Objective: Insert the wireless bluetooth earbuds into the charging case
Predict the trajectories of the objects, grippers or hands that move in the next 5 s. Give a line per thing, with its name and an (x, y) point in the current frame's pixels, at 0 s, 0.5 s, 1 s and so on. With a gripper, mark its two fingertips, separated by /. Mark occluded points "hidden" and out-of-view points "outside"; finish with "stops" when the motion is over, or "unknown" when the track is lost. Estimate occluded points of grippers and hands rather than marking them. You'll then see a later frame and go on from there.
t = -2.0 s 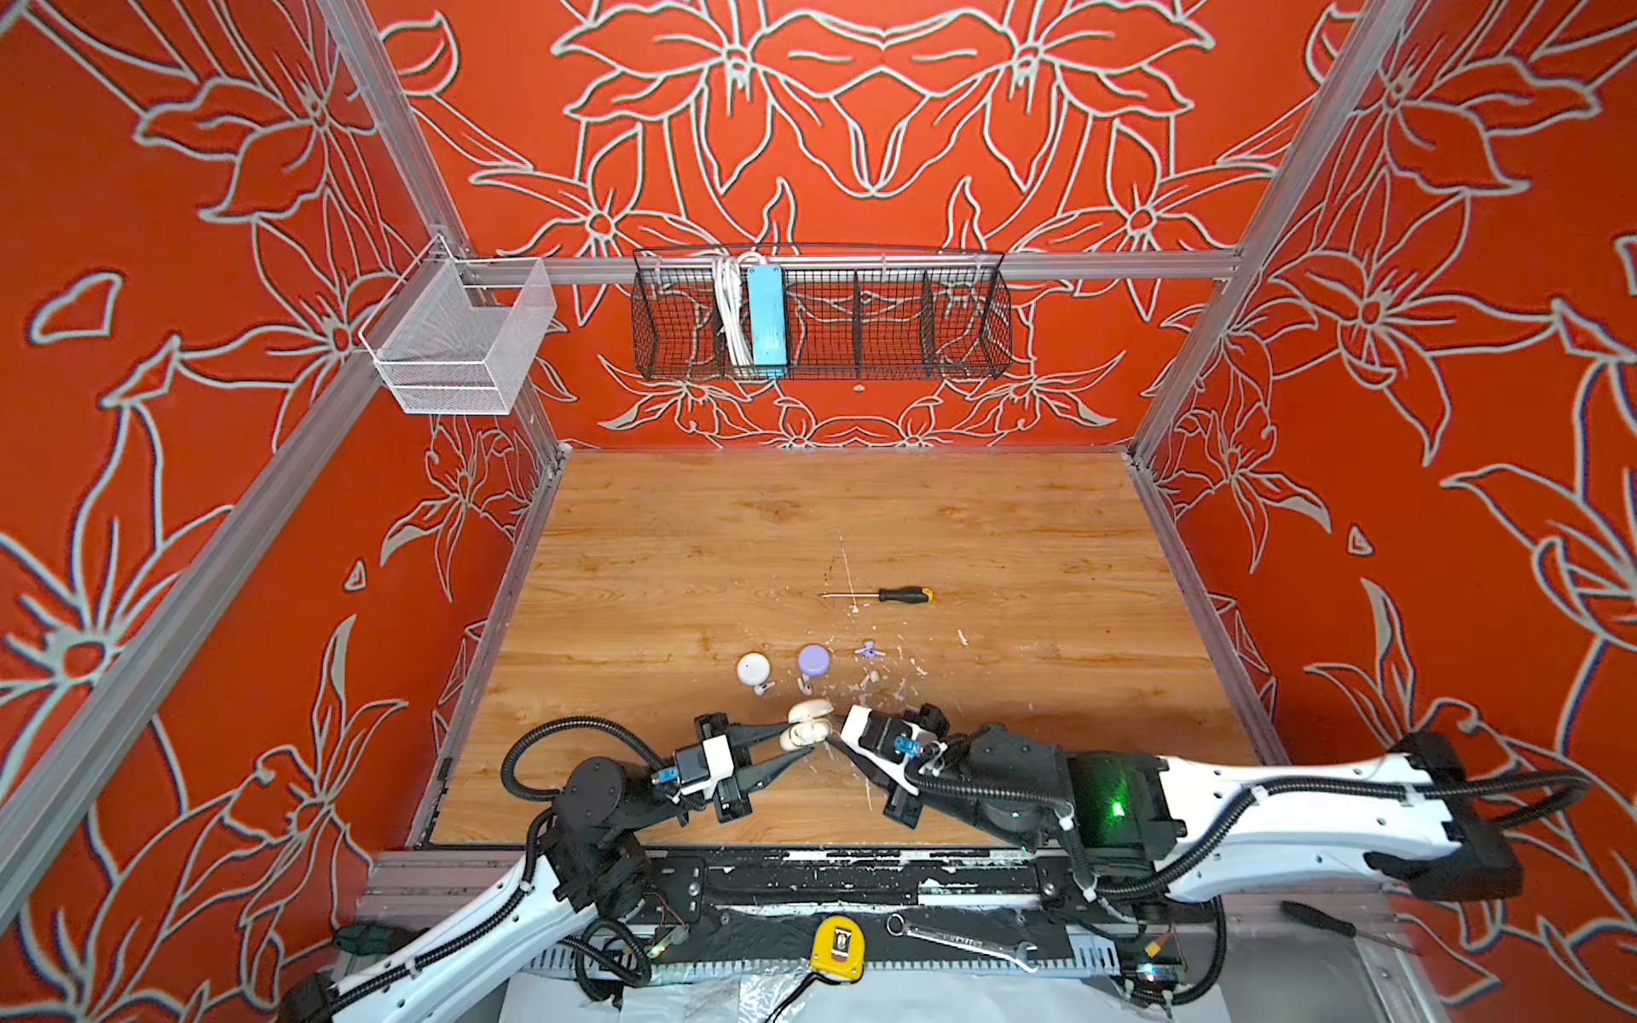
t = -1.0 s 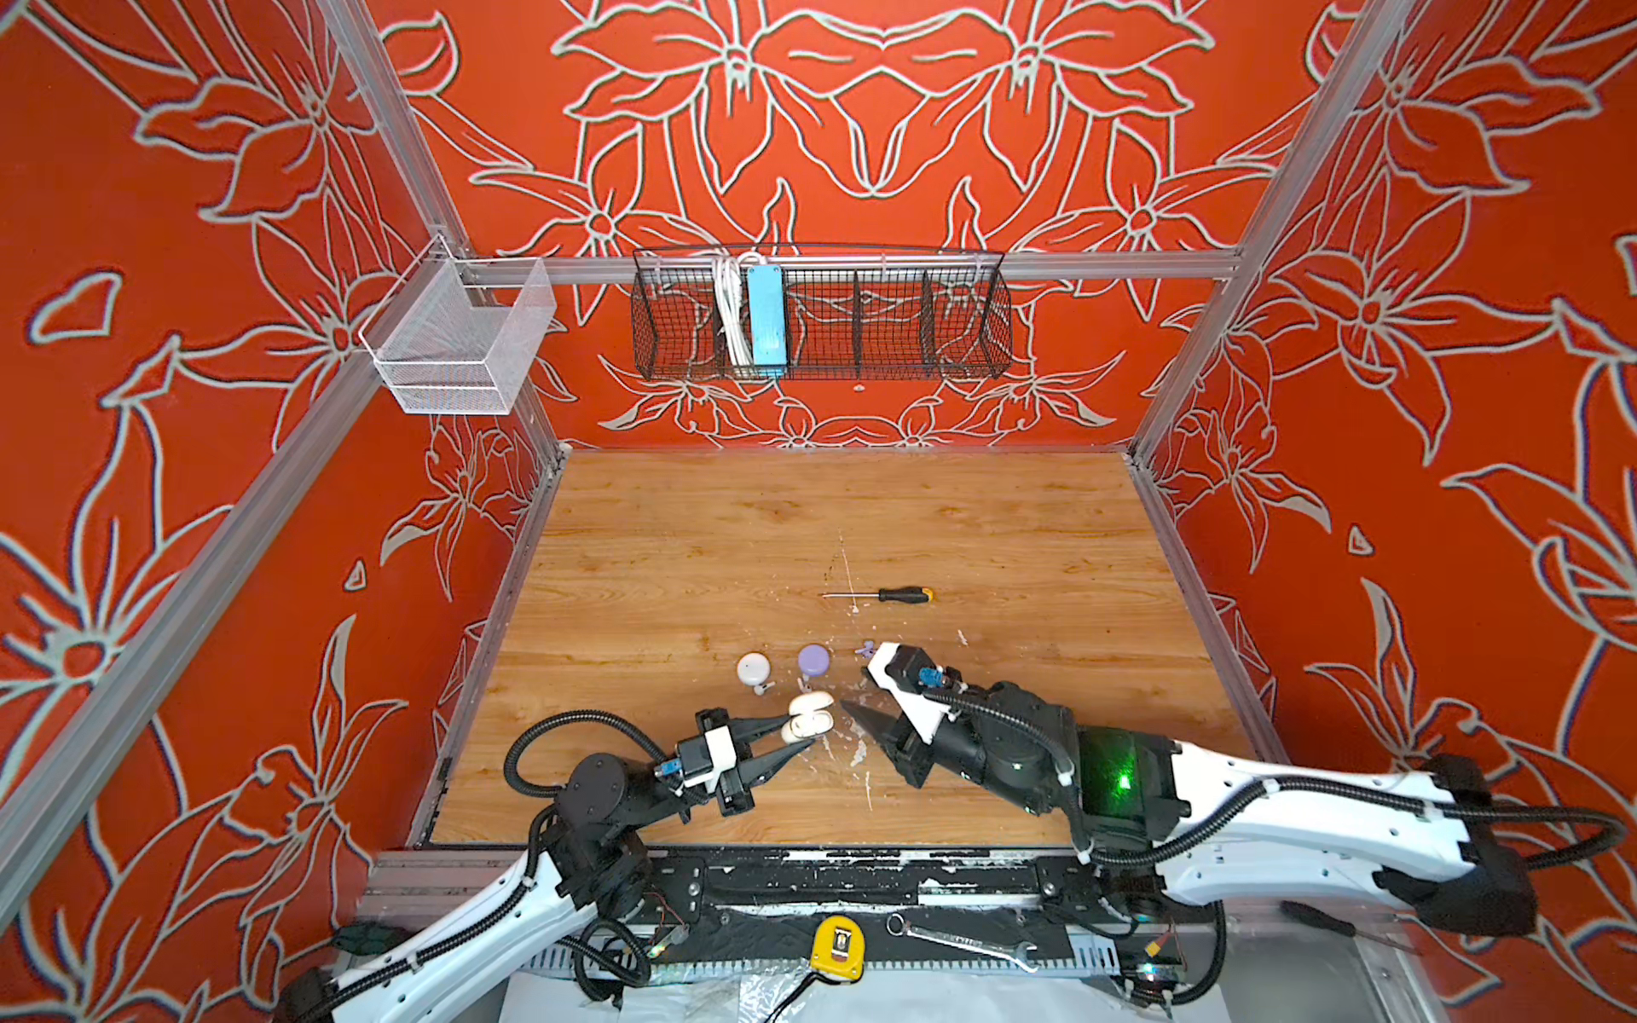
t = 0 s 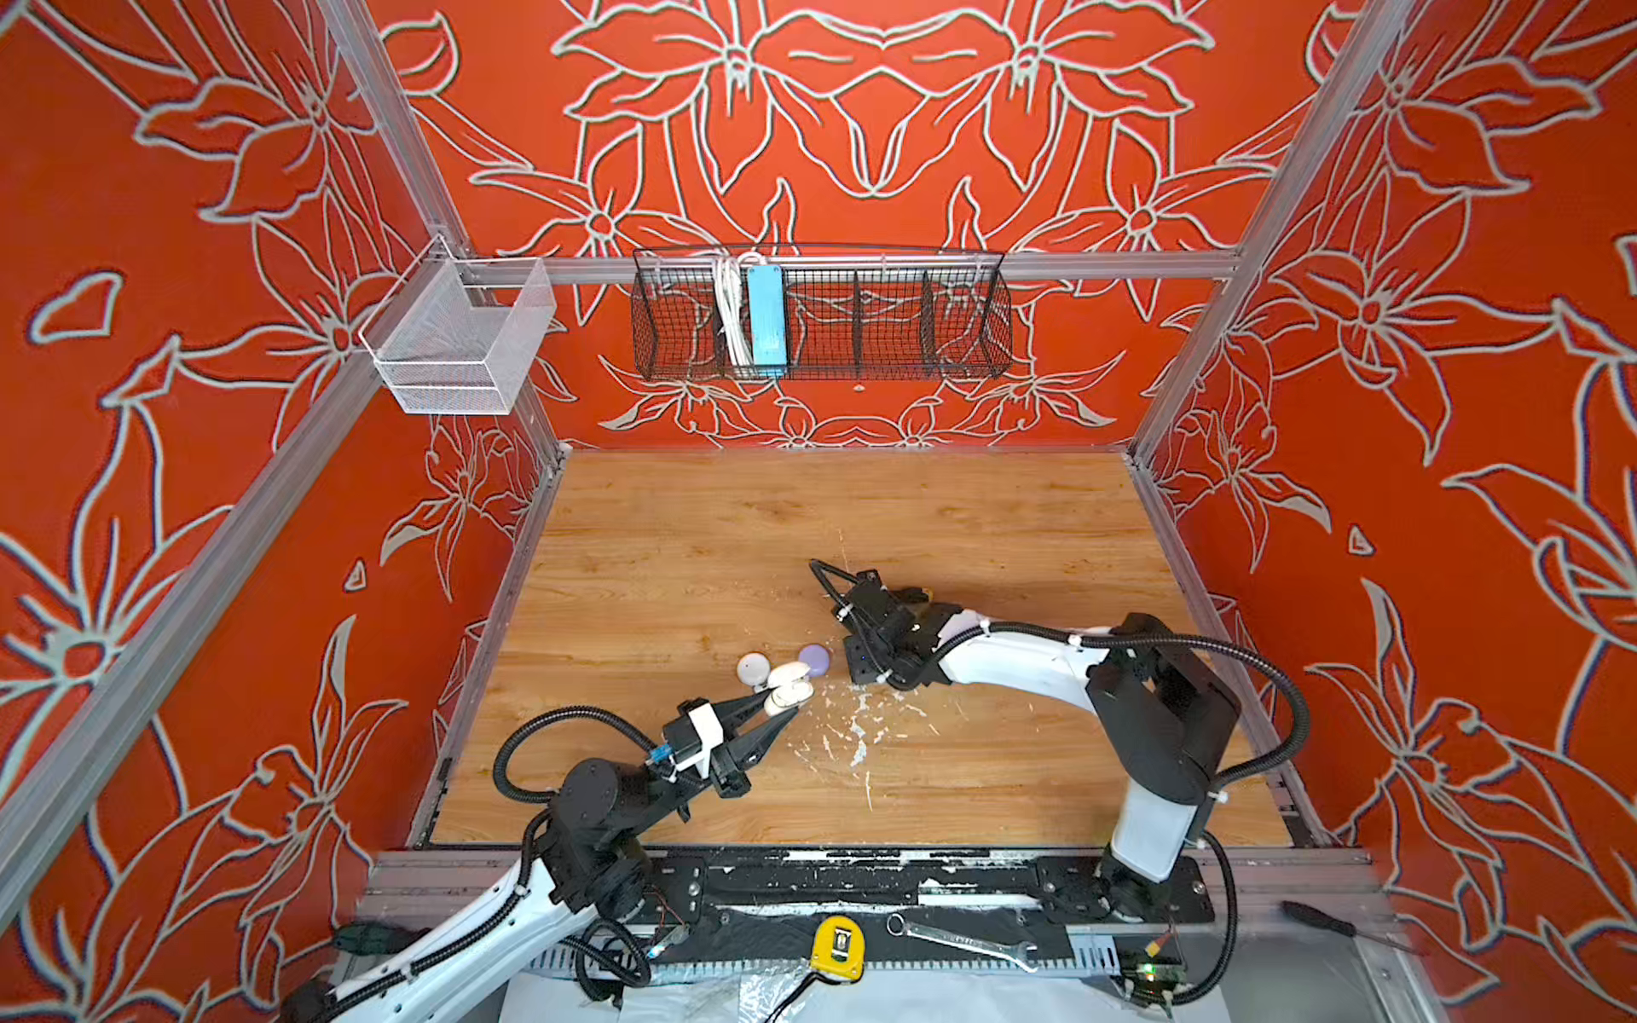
pale pink earbud: hidden hidden hidden hidden hidden hidden hidden hidden (844, 668) (811, 693) (773, 703)
left gripper: (780, 688)/(798, 708) (778, 688)/(798, 708) (774, 688)/(795, 708) (773, 688)/(793, 708) (773, 688)/(793, 708) (773, 688)/(793, 708) (773, 688)/(793, 708) (775, 693)/(795, 716) (773, 701)/(793, 724) (752, 696)/(778, 714) (744, 697)/(767, 720)
right gripper: (857, 683)/(864, 670) (862, 698)/(872, 683) (864, 700)/(874, 684) (865, 699)/(875, 685) (867, 693)/(875, 683) (870, 693)/(875, 685) (870, 693)/(875, 685) (885, 688)/(890, 680) (839, 670)/(852, 662) (803, 698)/(818, 685) (766, 708)/(779, 695)

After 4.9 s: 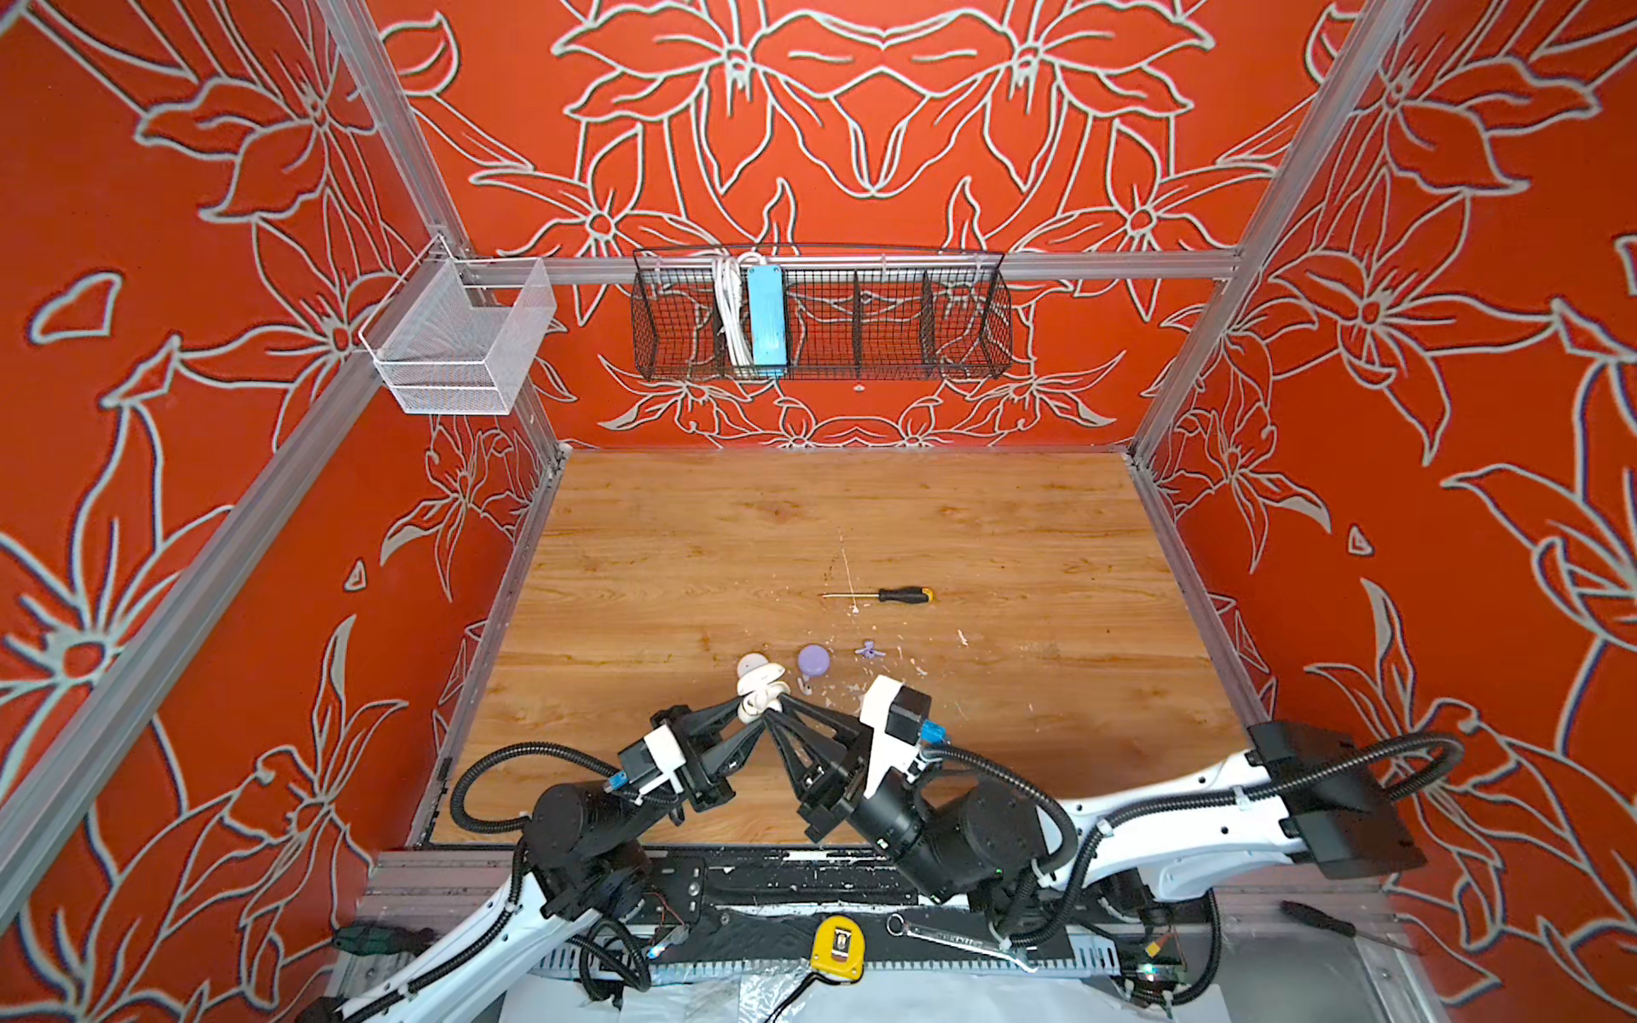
right gripper: (767, 708)/(780, 696) (760, 708)/(775, 693) (747, 714)/(765, 698) (751, 703)/(769, 688) (750, 695)/(768, 681) (752, 689)/(769, 678) (756, 690)/(774, 680) (759, 693)/(777, 684) (760, 705)/(782, 694) (793, 689)/(824, 672) (834, 665)/(875, 642)

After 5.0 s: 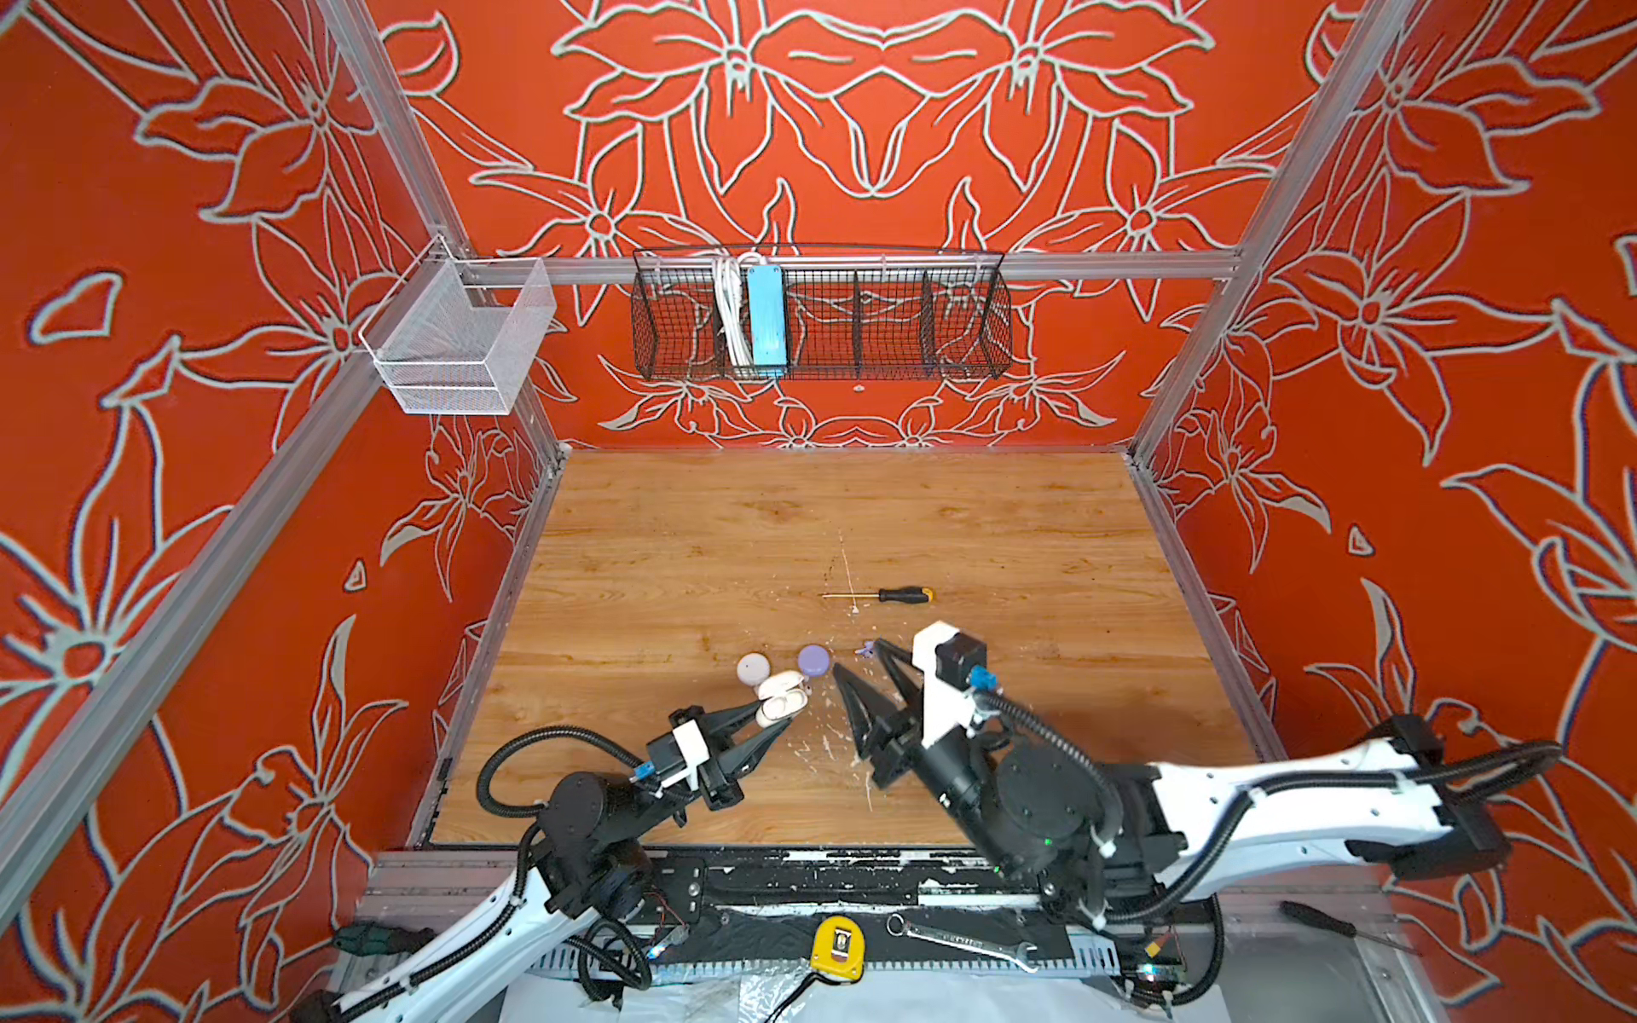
pale pink charging case: (783, 696) (816, 719) (830, 732) (827, 734) (821, 734) (744, 624) (716, 614) (719, 627) stops
pale pink earbud: (780, 706) (815, 730) (830, 742) hidden hidden hidden hidden hidden hidden hidden hidden
left gripper: (770, 698)/(790, 721) (806, 720)/(818, 745) (823, 732)/(830, 758) (821, 730)/(829, 756) (816, 724)/(826, 749) (732, 627)/(757, 632) (708, 611)/(729, 627) (711, 616)/(726, 644) (703, 611)/(711, 639) (701, 604)/(716, 629) (657, 601)/(675, 642)
right gripper: (834, 665)/(875, 642) (843, 649)/(862, 640) (830, 662)/(840, 658) (819, 685)/(830, 679) (821, 701)/(831, 693) (870, 696)/(877, 691) (875, 708)/(885, 703) (870, 714)/(880, 708) (864, 724)/(875, 716) (808, 708)/(826, 698) (732, 680)/(760, 668)

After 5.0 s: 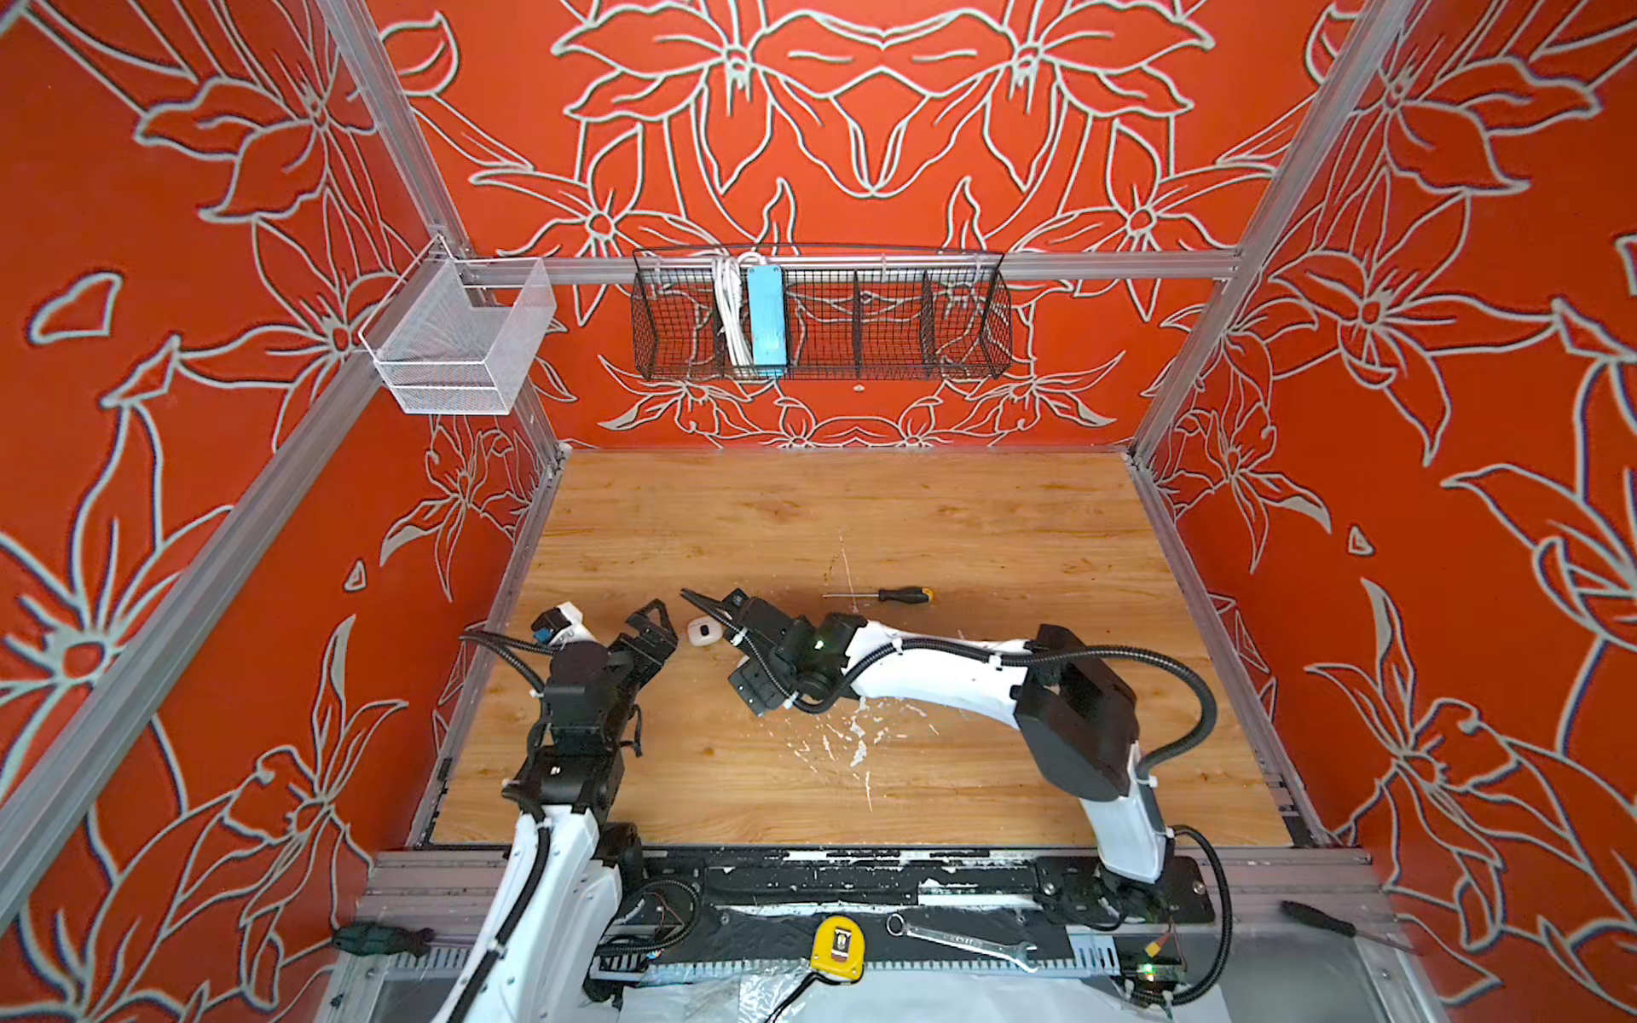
left gripper: (657, 601)/(675, 642) (642, 611)/(665, 652) (644, 614)/(665, 652) (647, 614)/(668, 655) (647, 614)/(670, 652) (692, 613)/(719, 643) (737, 612)/(768, 633) (794, 624)/(823, 660) (847, 639)/(870, 682) (869, 646)/(887, 683) (874, 647)/(889, 684)
right gripper: (732, 680)/(760, 668) (732, 665)/(767, 660) (734, 670)/(770, 665) (734, 670)/(770, 668) (734, 670)/(770, 668) (801, 666)/(833, 657) (868, 662)/(896, 646) (895, 672)/(922, 645) (891, 677)/(917, 644) stops

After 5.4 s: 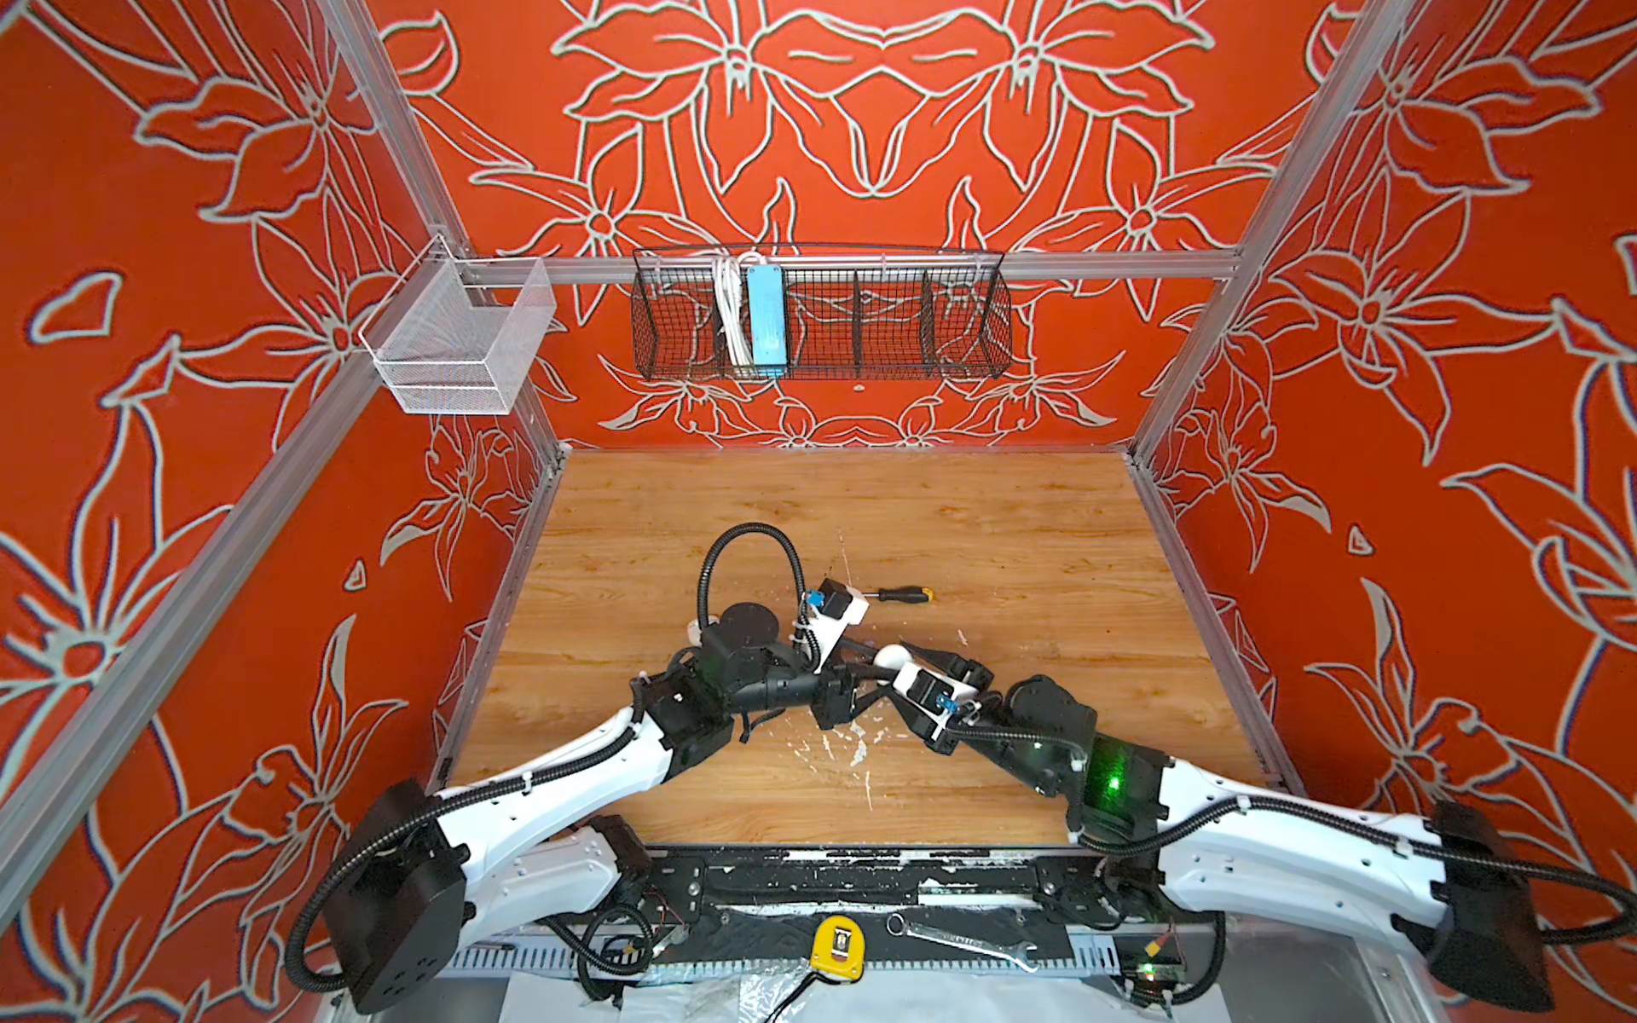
white round charging case: (893, 660) (899, 658) (904, 657) (875, 667) (841, 679) (850, 695) (855, 702) (858, 695) (864, 693) (873, 704) (847, 682)
left gripper: (877, 647)/(890, 685) (884, 649)/(896, 682) (889, 650)/(901, 679) (861, 661)/(876, 685) (829, 672)/(846, 692) (840, 690)/(855, 708) (845, 694)/(857, 715) (848, 687)/(860, 707) (854, 688)/(866, 707) (865, 699)/(874, 722) (837, 682)/(851, 703)
right gripper: (885, 678)/(911, 644) (890, 678)/(915, 643) (894, 678)/(919, 642) (888, 686)/(925, 629) (873, 695)/(917, 627) (857, 711)/(878, 660) (858, 713)/(874, 669) (864, 707)/(882, 664) (873, 697)/(893, 660) (889, 667)/(909, 645) (927, 623)/(957, 606)

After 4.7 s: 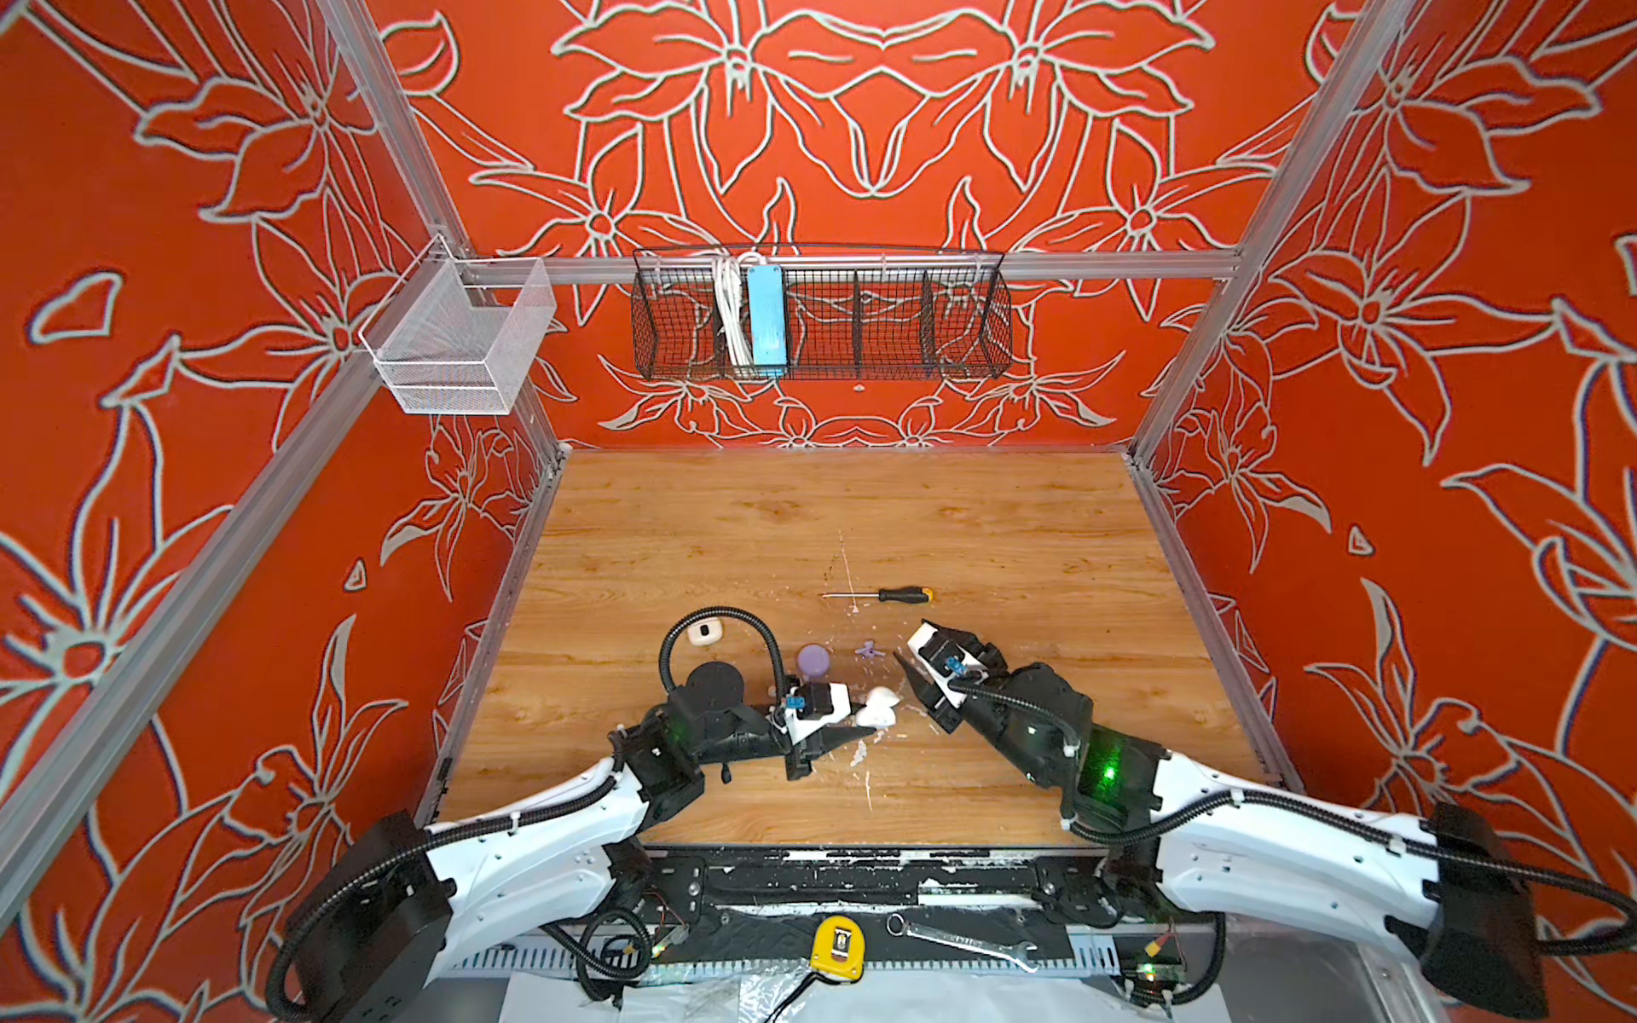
white round charging case: (877, 708) (826, 665) (801, 660) (736, 631) (713, 627) stops
left gripper: (870, 703)/(877, 729) (816, 668)/(834, 685) (790, 665)/(808, 683) (727, 641)/(752, 646) (705, 639)/(731, 642) stops
right gripper: (895, 655)/(916, 639) (949, 601)/(985, 583) (898, 614)/(926, 604) (804, 682)/(827, 668) (757, 673)/(780, 662) (757, 685)/(779, 674) (756, 693)/(775, 682) (754, 697)/(771, 687) stops

